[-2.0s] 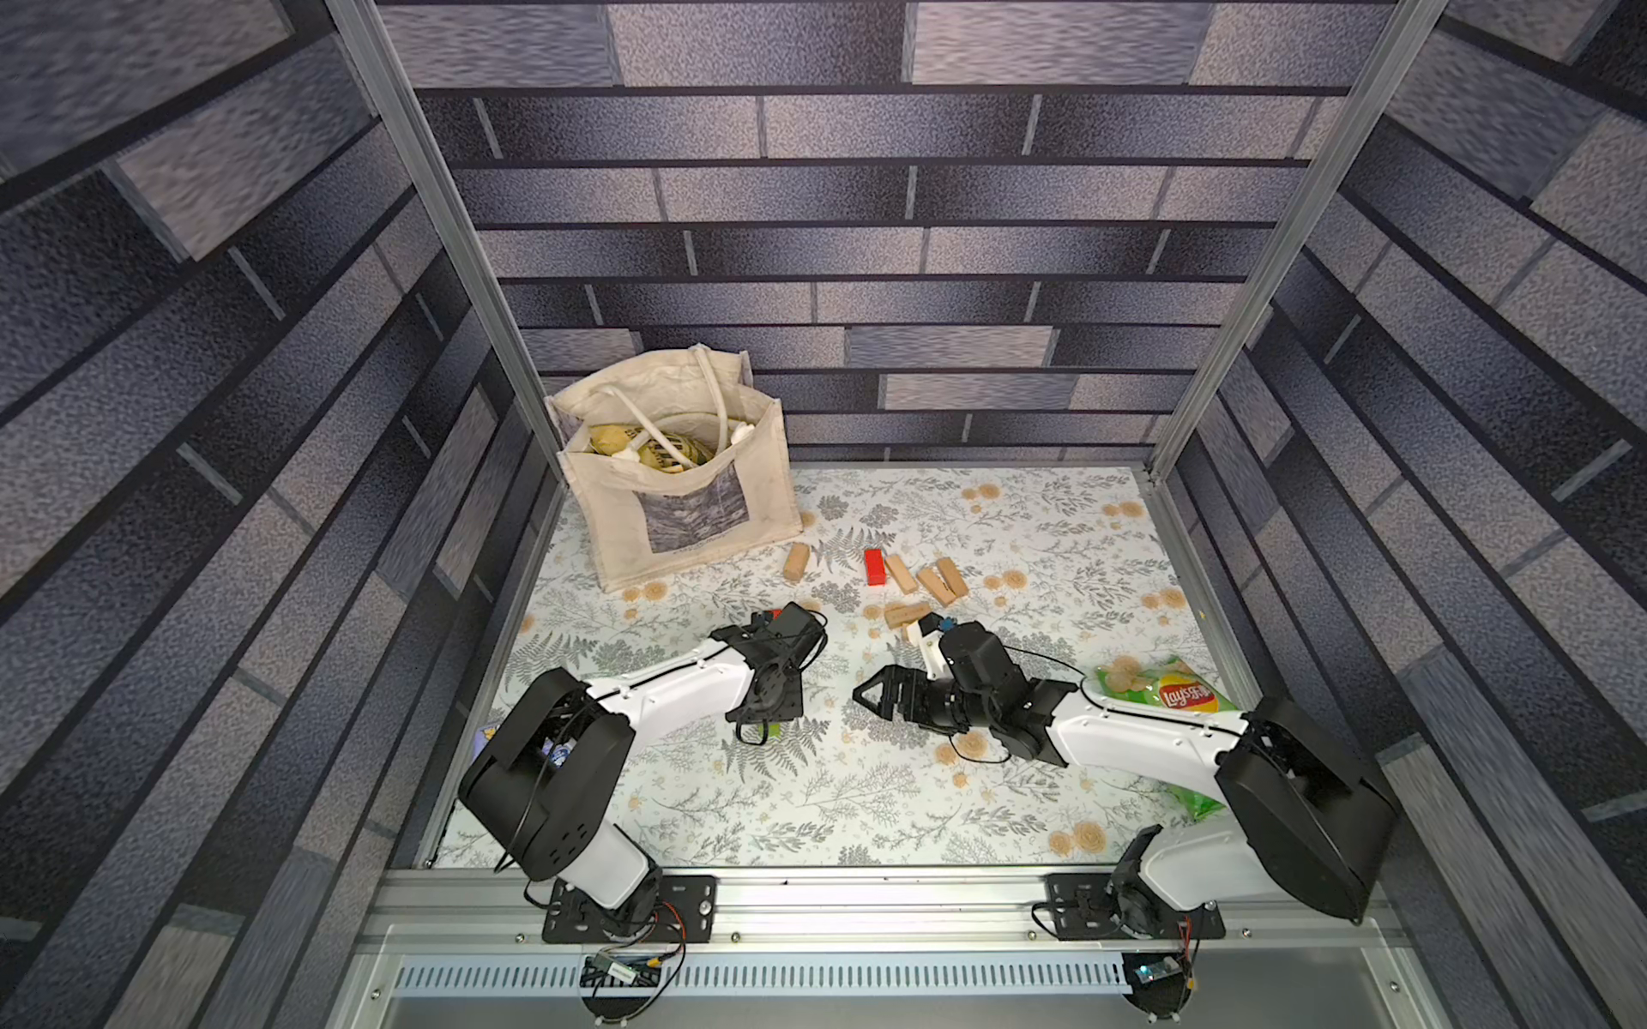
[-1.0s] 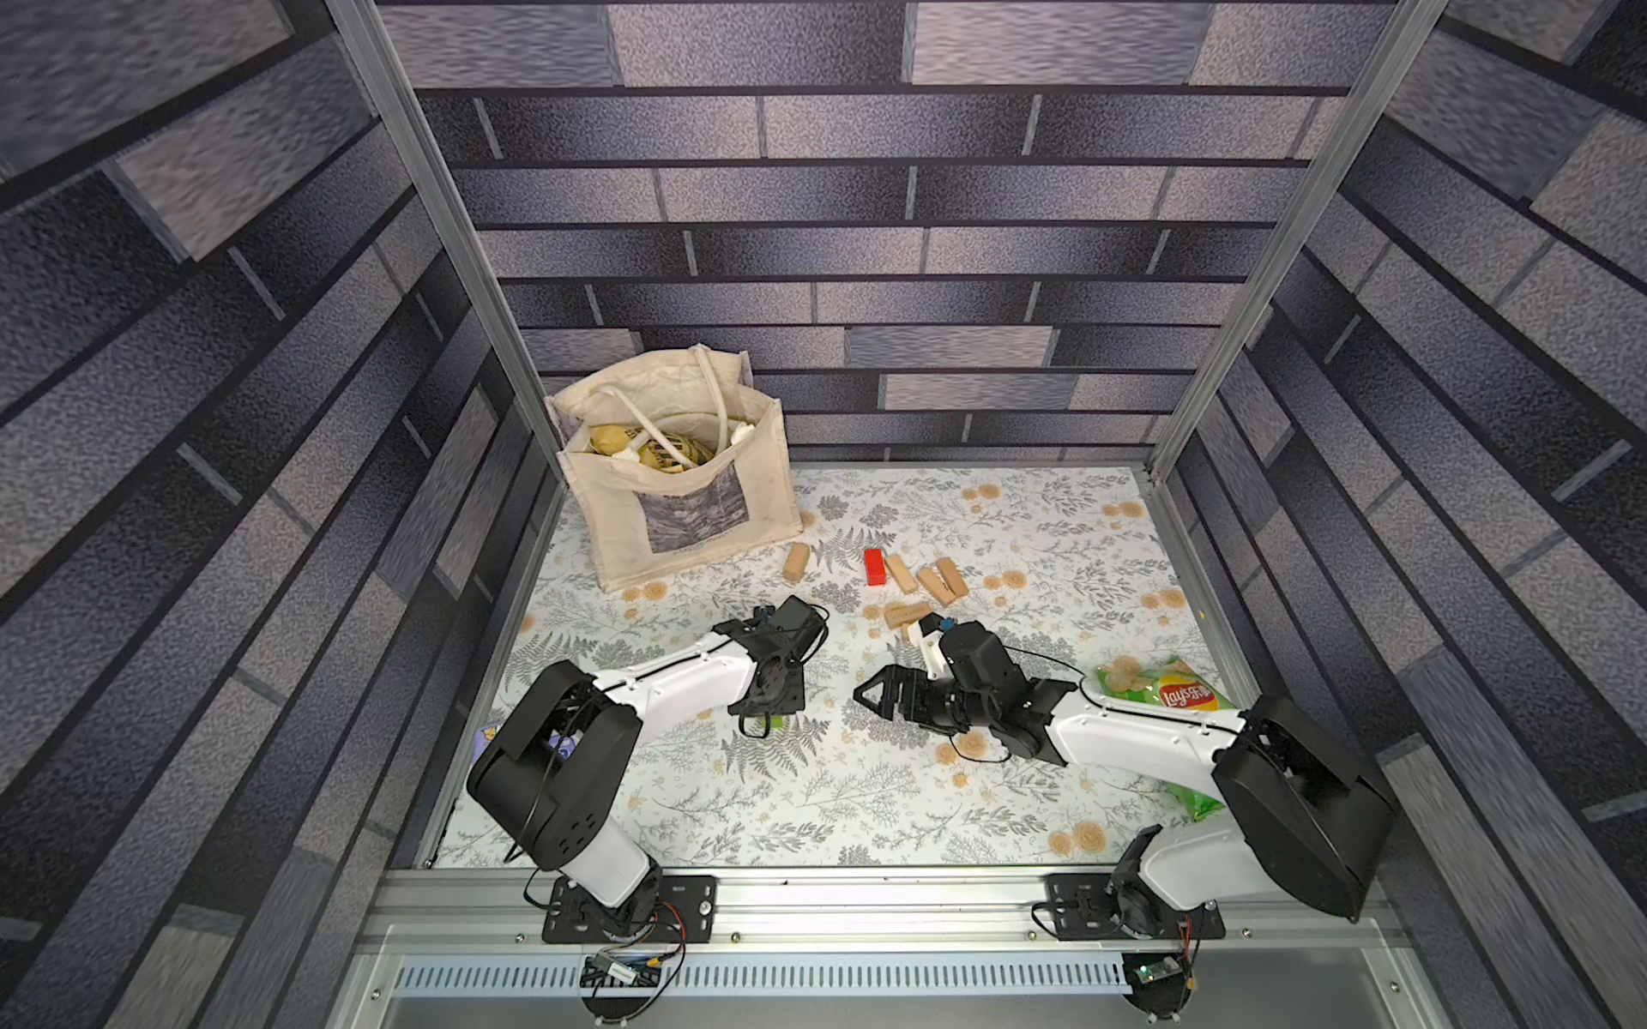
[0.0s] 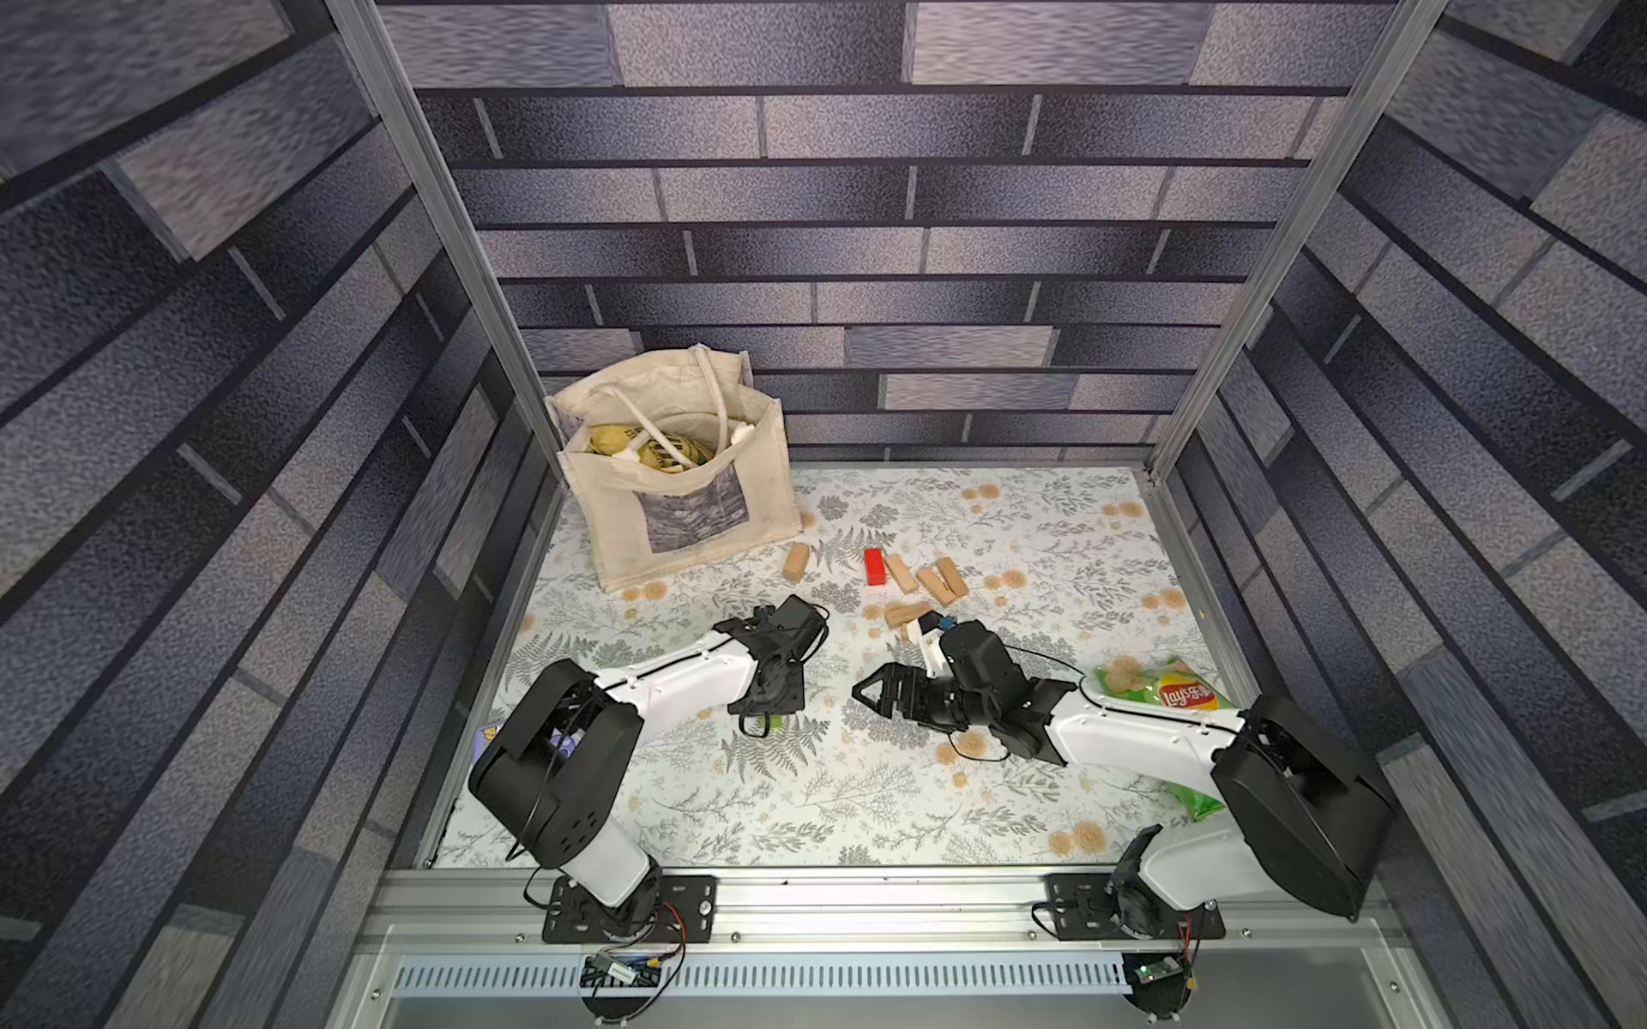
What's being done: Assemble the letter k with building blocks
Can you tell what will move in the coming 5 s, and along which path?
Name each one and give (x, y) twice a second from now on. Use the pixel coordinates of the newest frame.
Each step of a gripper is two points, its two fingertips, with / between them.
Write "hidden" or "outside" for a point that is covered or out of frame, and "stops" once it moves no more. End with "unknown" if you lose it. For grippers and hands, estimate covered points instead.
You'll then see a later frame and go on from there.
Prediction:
robot's left gripper: (760, 701)/(780, 700) (758, 702)/(779, 700) (758, 699)/(778, 697) (754, 702)/(781, 701) (756, 703)/(780, 702) (759, 703)/(785, 703) (755, 705)/(786, 704) (753, 696)/(789, 695) (751, 669)/(791, 669) (760, 599)/(806, 606) (779, 572)/(815, 583)
robot's right gripper: (855, 690)/(897, 704) (855, 691)/(897, 705) (855, 694)/(897, 708) (854, 693)/(896, 707) (852, 691)/(894, 704) (851, 688)/(893, 702) (851, 690)/(892, 704) (851, 690)/(892, 704) (847, 670)/(890, 683) (865, 614)/(906, 627) (865, 605)/(904, 618)

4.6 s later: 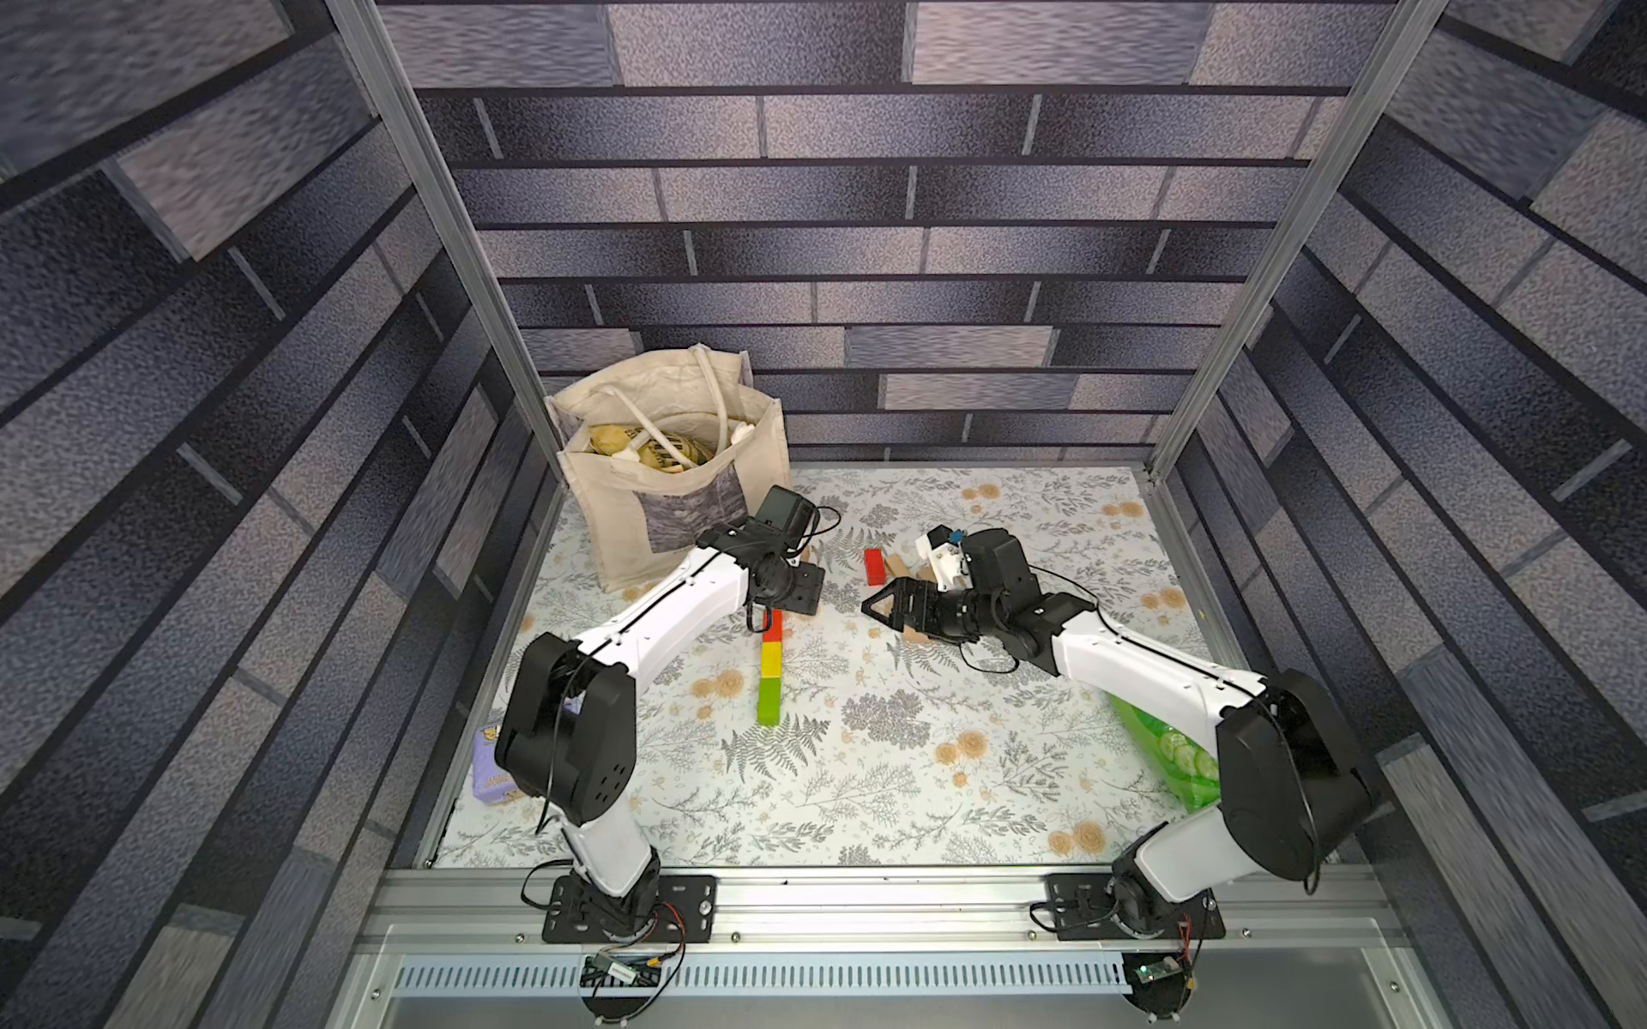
robot's left gripper: (768, 587)/(812, 596) (780, 569)/(816, 581) (783, 551)/(816, 560) (785, 562)/(814, 570) (795, 562)/(817, 568) (802, 566)/(827, 573) (806, 564)/(824, 568) (809, 574)/(827, 578) (818, 600)/(835, 606) (817, 627)/(834, 635) (822, 633)/(838, 644)
robot's right gripper: (864, 607)/(904, 619) (867, 603)/(906, 617) (872, 599)/(910, 614) (875, 597)/(914, 612) (876, 597)/(914, 612) (878, 603)/(916, 618) (878, 603)/(916, 618) (882, 608)/(920, 623) (896, 626)/(934, 643) stops

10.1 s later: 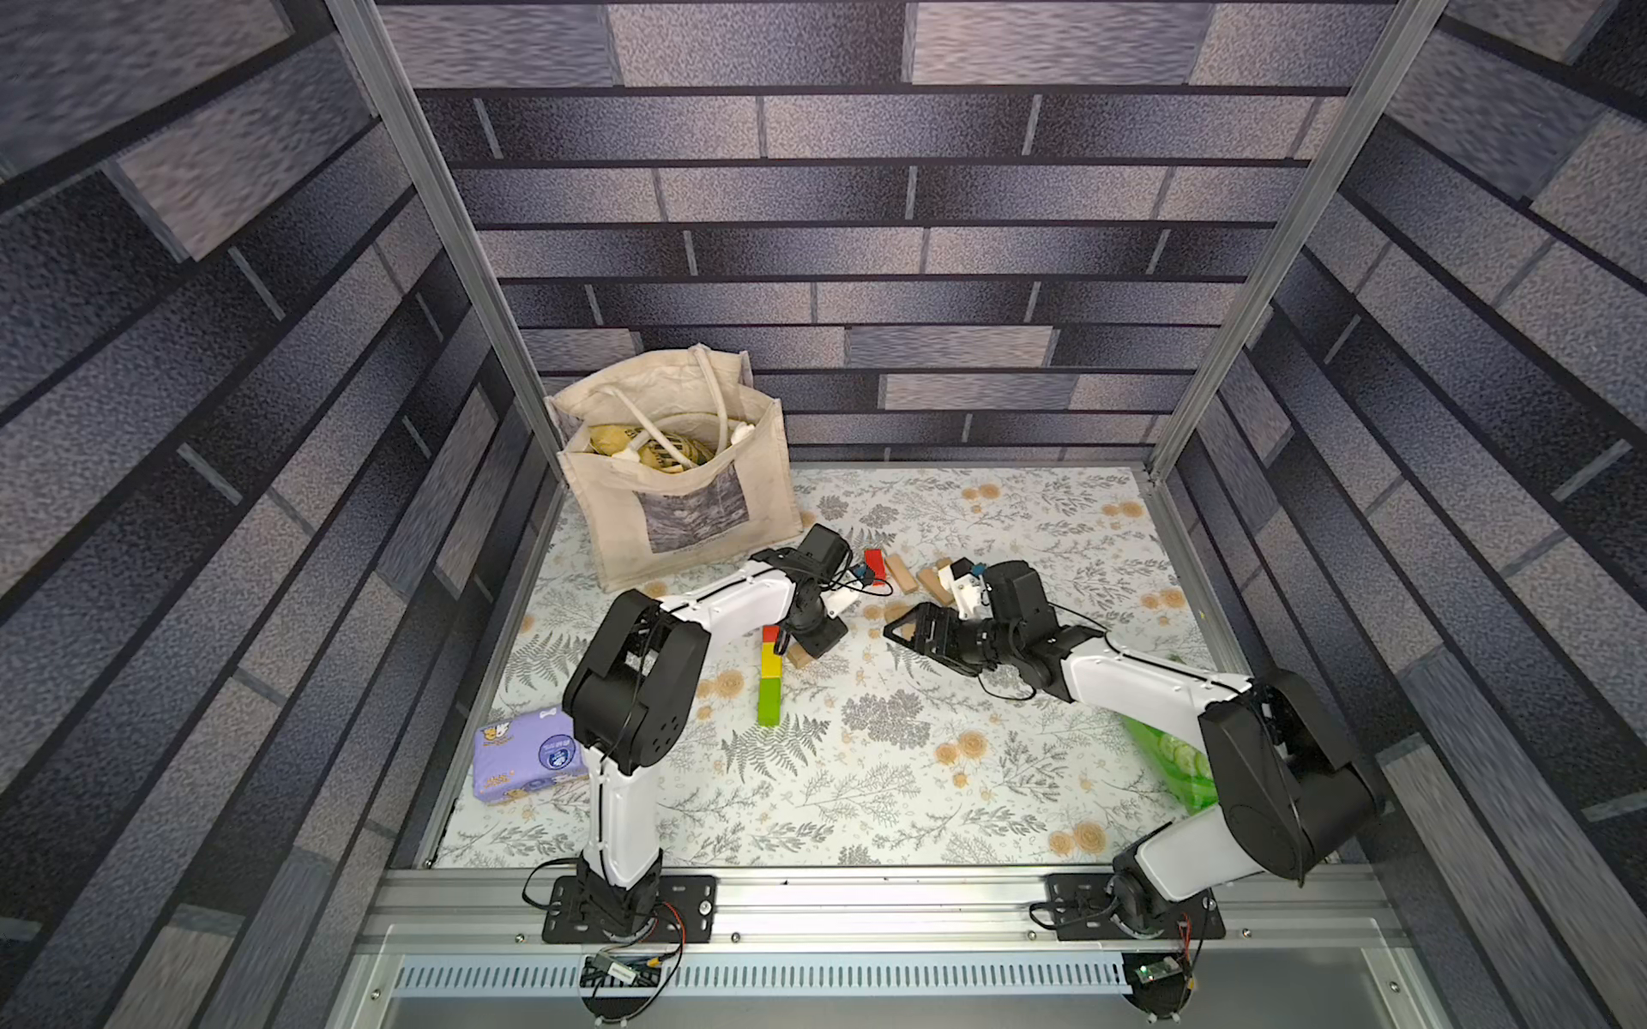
robot's left gripper: (817, 631)/(829, 644) (814, 630)/(826, 643) (812, 629)/(823, 642) (811, 628)/(823, 642) (810, 628)/(823, 642) (810, 627)/(825, 643) (813, 593)/(838, 615) (834, 552)/(867, 559) (855, 552)/(889, 554) (854, 563)/(884, 563) (859, 568)/(875, 569)
robot's right gripper: (886, 629)/(923, 648) (886, 629)/(923, 648) (886, 629)/(923, 648) (886, 629)/(923, 648) (886, 629)/(923, 648) (886, 629)/(923, 648) (885, 627)/(921, 645) (885, 630)/(919, 644) (917, 605)/(950, 621) stops

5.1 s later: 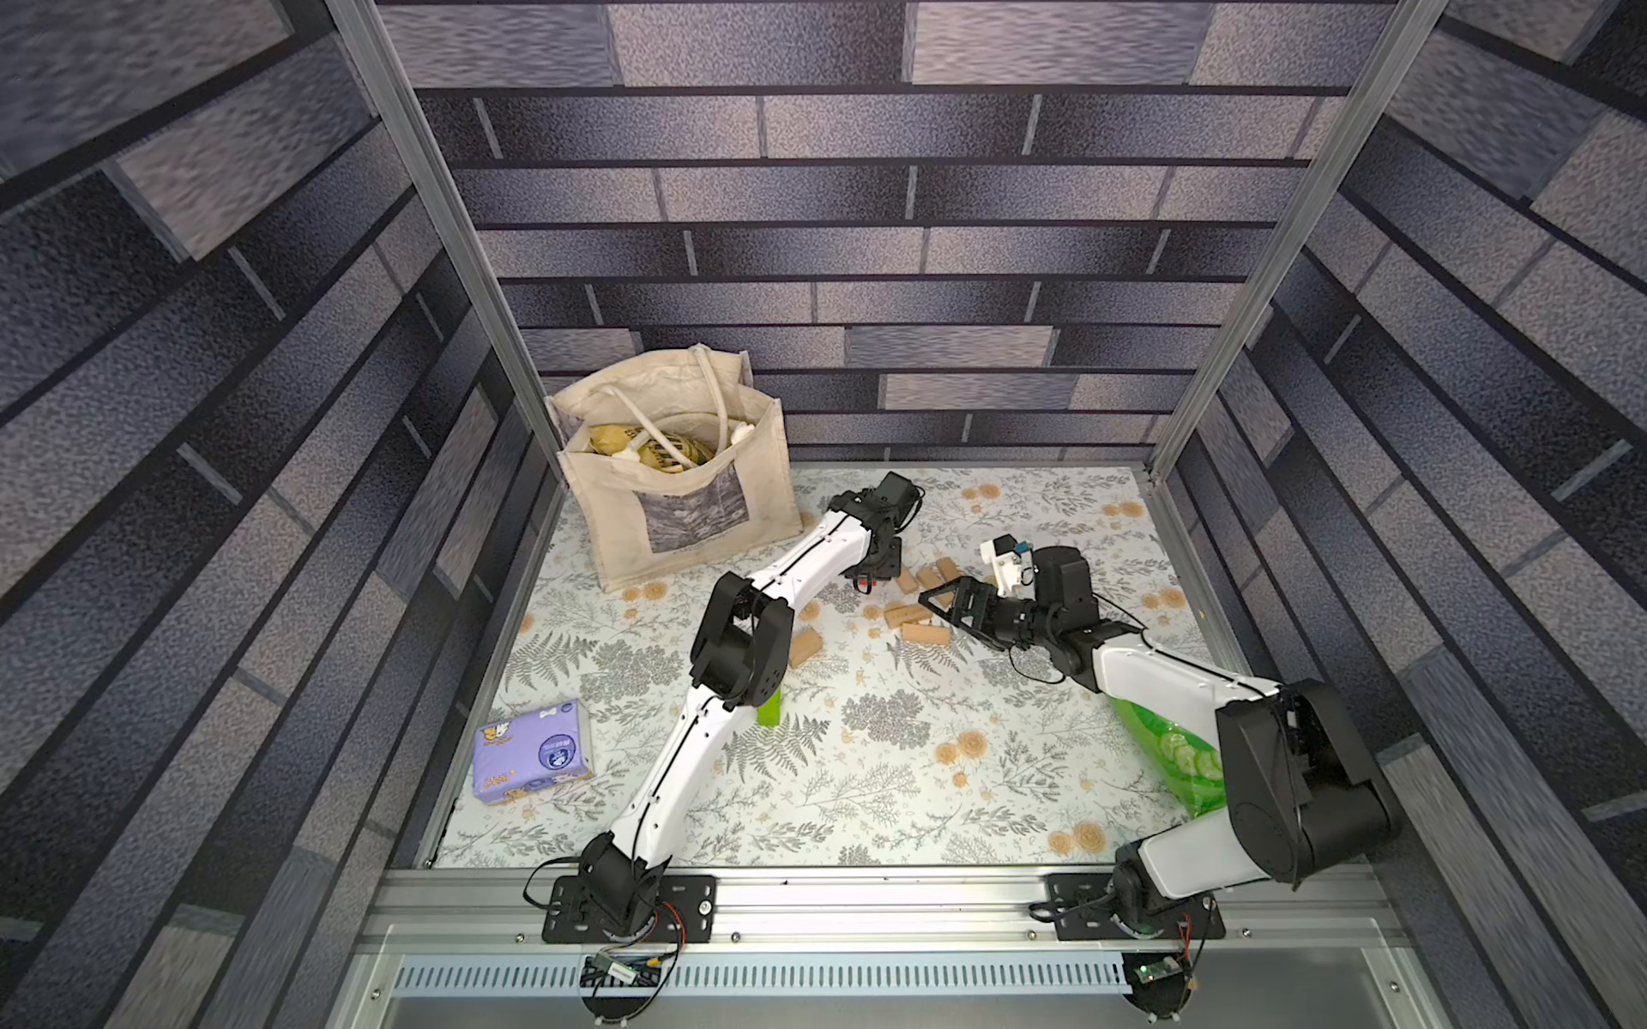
red block: (870, 571) hidden hidden hidden hidden hidden (844, 705) stops
robot's left gripper: (858, 569)/(875, 569) (838, 600)/(856, 604) (838, 701)/(851, 715) (835, 701)/(848, 716) (836, 701)/(849, 718) (843, 672)/(859, 698) (744, 633)/(804, 643) (722, 708)/(764, 666) (719, 724)/(759, 677) stops
robot's right gripper: (922, 597)/(953, 616) (933, 618)/(964, 637) (944, 639)/(977, 656) (948, 653)/(982, 670) (948, 655)/(983, 671) (947, 662)/(983, 677) (859, 669)/(896, 639) (852, 718)/(862, 665) (850, 737)/(854, 683) (848, 730)/(850, 678) (845, 722)/(847, 689)

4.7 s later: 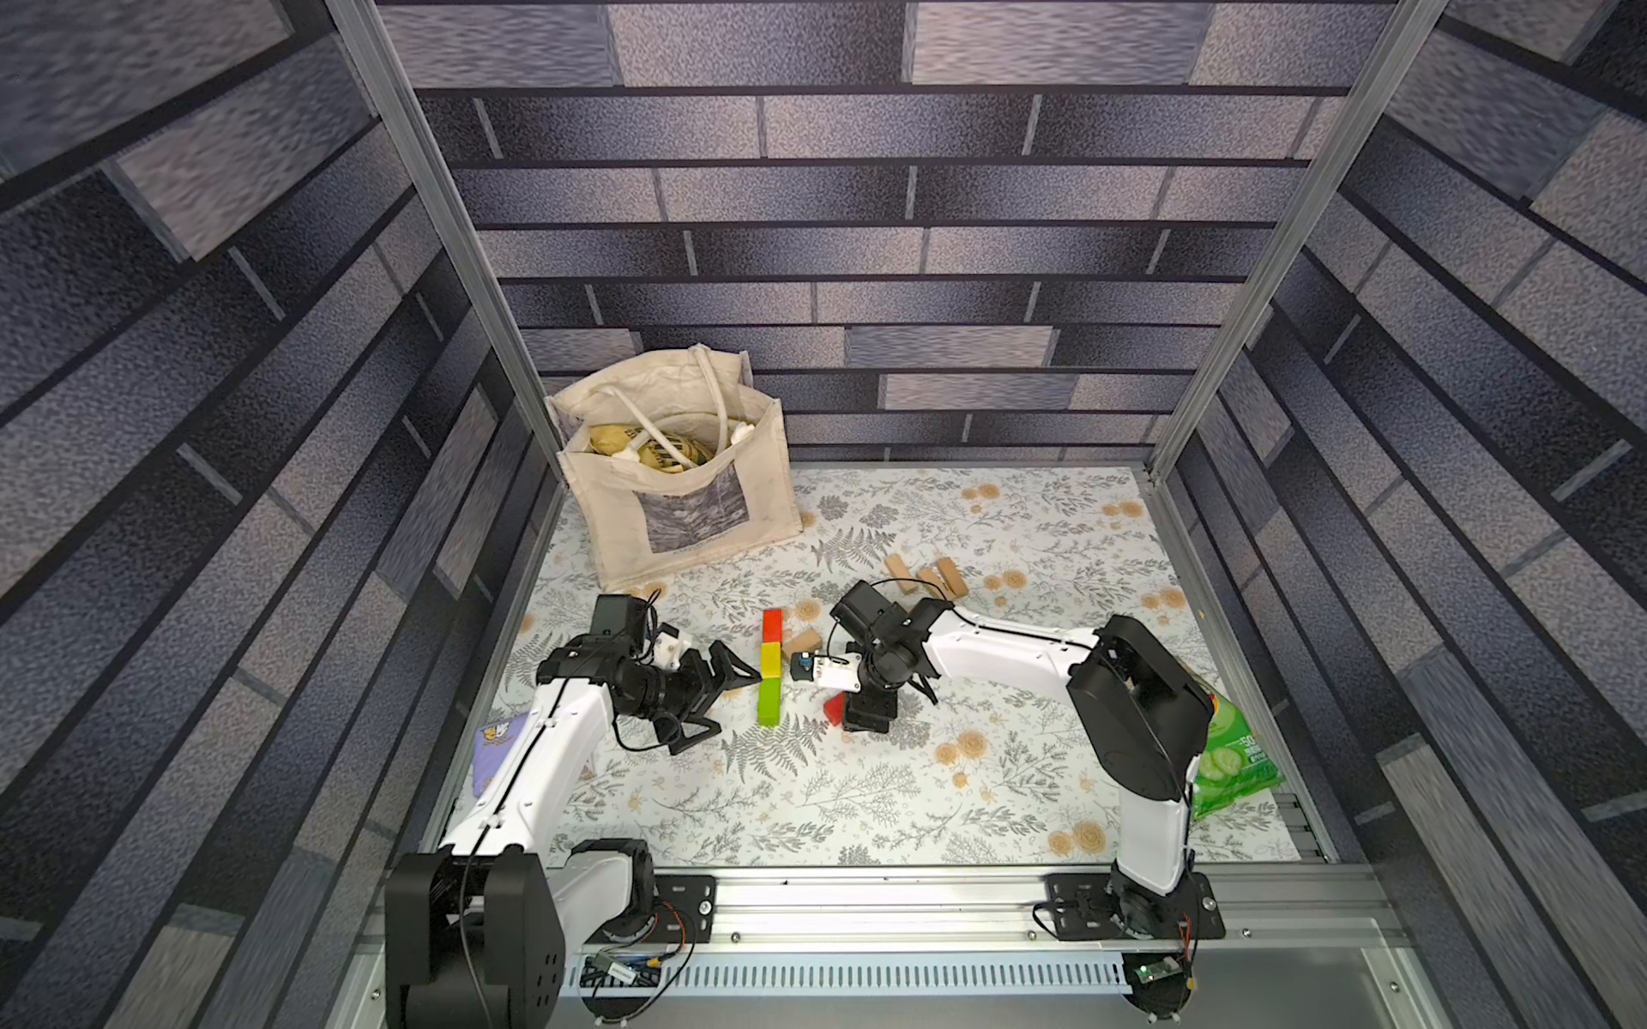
red block: (844, 707) (840, 706) (839, 702) (831, 698) (822, 693) (813, 688) (807, 683) stops
robot's left gripper: (720, 727)/(759, 679) (720, 726)/(759, 678) (713, 710)/(755, 666) (709, 687)/(754, 650) (709, 670)/(755, 638) stops
robot's right gripper: (847, 730)/(848, 681) (845, 717)/(847, 694) (843, 713)/(847, 695) (834, 712)/(843, 696) (823, 703)/(833, 687) (815, 698)/(825, 682) (809, 694)/(819, 678) stops

